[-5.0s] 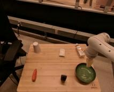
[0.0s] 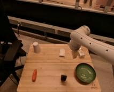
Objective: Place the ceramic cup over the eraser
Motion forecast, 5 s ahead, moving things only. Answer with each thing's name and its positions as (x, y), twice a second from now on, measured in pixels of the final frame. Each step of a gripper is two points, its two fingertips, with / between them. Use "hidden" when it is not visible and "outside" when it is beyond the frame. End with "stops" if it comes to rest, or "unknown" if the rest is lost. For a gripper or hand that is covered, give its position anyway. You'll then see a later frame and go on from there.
robot's right gripper: (74, 58)/(69, 46) (71, 56)/(65, 45) (66, 55)/(59, 44) (61, 53)/(54, 43) (57, 52)/(50, 42) (54, 51)/(46, 42) (52, 50)/(45, 41) (51, 50)/(43, 41) (49, 50)/(42, 41) (48, 49)/(40, 41) (46, 49)/(38, 42)

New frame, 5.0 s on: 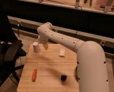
robot's right gripper: (46, 49)/(38, 42) (44, 49)/(35, 42) (43, 49)/(34, 42) (42, 49)/(33, 42) (41, 49)/(32, 43) (40, 49)/(31, 43) (40, 49)/(30, 44) (39, 49)/(30, 44) (39, 49)/(30, 44) stops

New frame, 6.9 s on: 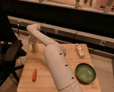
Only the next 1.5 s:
robot's right gripper: (36, 48)/(29, 44) (38, 48)/(29, 43) (38, 48)/(29, 43) (39, 47)/(30, 42)

